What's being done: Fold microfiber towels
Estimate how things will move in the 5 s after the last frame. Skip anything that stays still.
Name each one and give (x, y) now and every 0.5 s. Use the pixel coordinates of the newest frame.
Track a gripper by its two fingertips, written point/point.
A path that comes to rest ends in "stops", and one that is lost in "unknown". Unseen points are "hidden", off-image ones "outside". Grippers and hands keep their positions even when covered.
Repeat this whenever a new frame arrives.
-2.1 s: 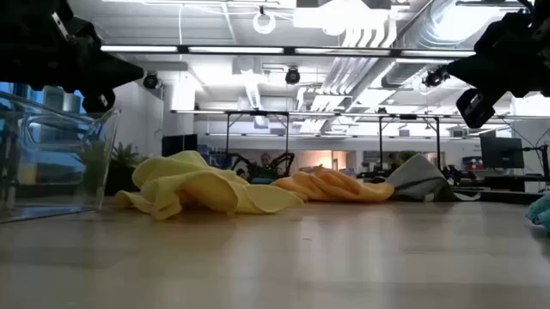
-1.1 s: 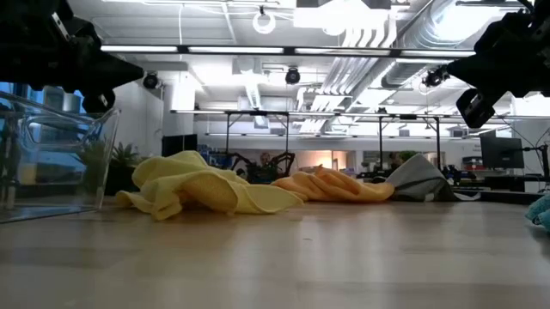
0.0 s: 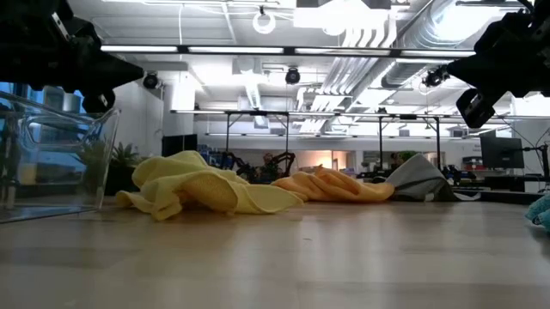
teal microfiber towel: (541, 213) (541, 213) (541, 213) (541, 213) (541, 213) (541, 213) (541, 213) (541, 213) (539, 212) (539, 212) (478, 158)
robot's left gripper: (143, 74)/(143, 74) (143, 74)/(143, 74) (143, 74)/(143, 74) (144, 64)/(144, 64) (149, 1)/outside outside (200, 1)/outside (201, 1)/outside (201, 1)/outside (201, 1)/outside outside
robot's right gripper: (447, 73)/(447, 73) (447, 73)/(447, 73) (425, 49)/(425, 49) outside outside (403, 21)/(406, 36) outside outside (548, 209)/outside outside (412, 27)/(412, 27)

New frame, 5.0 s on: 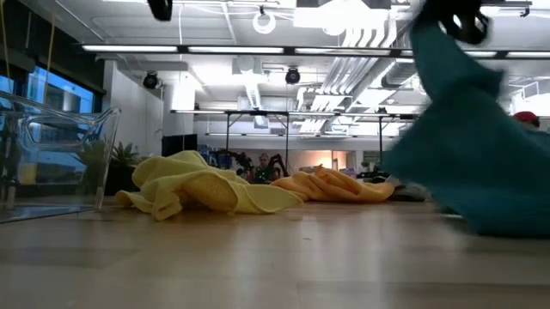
teal microfiber towel: (478, 158) (400, 130) (403, 151) (406, 172) (407, 185) (409, 185) (412, 184) (413, 184) (410, 183) (416, 185) (416, 185)
robot's left gripper: outside outside (275, 28)/outside (277, 30)/(274, 0) (349, 110)/(356, 96) (368, 210)/(371, 221) (335, 190)/(336, 197) (323, 182)/(319, 191) (322, 153)/(319, 158) (311, 132)/(311, 133) (301, 172)/(301, 167)
robot's right gripper: (412, 27)/(412, 27) outside (416, 53)/(416, 53) (397, 131)/(397, 131) (384, 128)/(384, 128) (385, 128)/(385, 128) (394, 129)/(394, 129) stops

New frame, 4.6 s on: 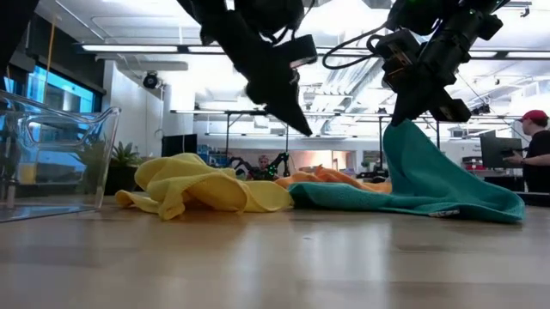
teal microfiber towel: (416, 185) (416, 185) (416, 185) (415, 184) (411, 183) (403, 184) stops
robot's left gripper: (310, 135)/(310, 135) (307, 171)/(309, 164) (299, 197)/(304, 194) (304, 202)/(307, 203) (336, 167)/(336, 167) (332, 162)/(332, 162) (321, 163)/(322, 163) (313, 155)/(322, 150) (334, 143)/(340, 141) (325, 164)/(334, 166) (328, 172)/(340, 166)
robot's right gripper: (396, 128)/(396, 128) (395, 128)/(395, 128) (393, 128)/(393, 128) (392, 128)/(392, 128) (390, 126)/(390, 126) (419, 137)/(419, 137) (422, 137)/(422, 137) (419, 135)/(419, 135) stops

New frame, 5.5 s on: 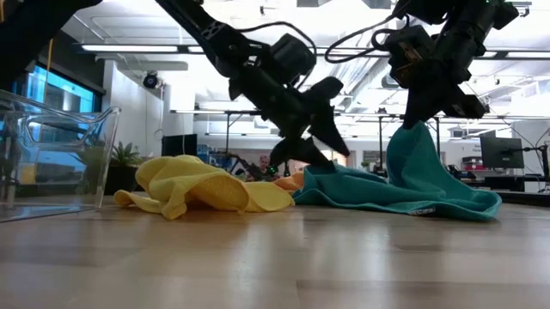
teal microfiber towel: (403, 183) (403, 183) (403, 183) (405, 183) (404, 182) (403, 181) (403, 181) (403, 181) (384, 165) (339, 131) (365, 130)
robot's left gripper: (334, 168)/(348, 155) (338, 171)/(351, 156) (332, 172)/(348, 162) (338, 185)/(354, 173) (342, 170)/(347, 166) (344, 169)/(349, 163) (345, 173)/(358, 163) (348, 174)/(354, 170) (329, 108)/(329, 108) (283, 16)/(283, 15) (290, 37)/(290, 37)
robot's right gripper: (408, 131)/(408, 131) (405, 129)/(405, 129) (402, 127)/(402, 127) (401, 127)/(401, 127) (399, 126)/(399, 126) (399, 126)/(400, 126) (399, 127)/(399, 127) (399, 127)/(399, 127) (384, 88)/(384, 88) (420, 40)/(420, 40) (462, 52)/(462, 52)

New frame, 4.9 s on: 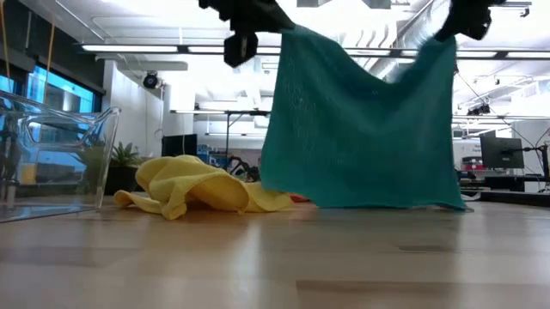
teal microfiber towel: (361, 131) (382, 124) (388, 118) (416, 145) (438, 172) (456, 156) (458, 169) (455, 189) (453, 197) (451, 206) (451, 207)
robot's left gripper: (292, 31)/(292, 31) (299, 43)/(299, 43) (308, 30)/(308, 30) (329, 33)/(329, 33) (375, 99)/(375, 99) (369, 75)/(369, 75) (367, 107)/(367, 107) (367, 127)/(367, 127) (361, 146)/(363, 143) (339, 169)/(348, 159) (318, 145)/(328, 130)
robot's right gripper: (442, 43)/(442, 43) (492, 61)/(492, 61) (477, 39)/(477, 39) (544, 68)/(544, 68) outside outside outside outside outside outside (542, 123)/outside

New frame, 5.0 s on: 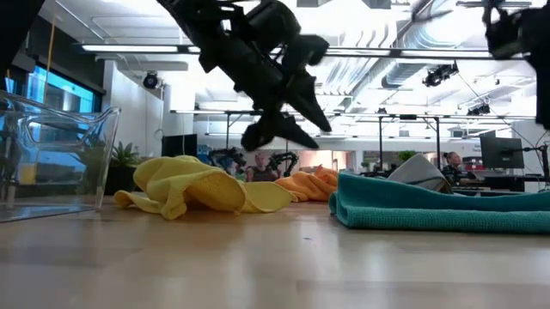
robot's left gripper: (318, 145)/(328, 130) (368, 79)/(370, 69) (419, 195)/(420, 195) (384, 188)/(384, 188) (365, 86)/(365, 86) (302, 170)/(302, 170) (345, 214)/(345, 214) (341, 175)/(341, 175) (350, 100)/(350, 100) stops
robot's right gripper: (542, 123)/outside outside outside outside outside (530, 160)/(530, 160) (517, 158)/(517, 158) (512, 149)/(512, 149) (530, 155)/(530, 155) outside outside

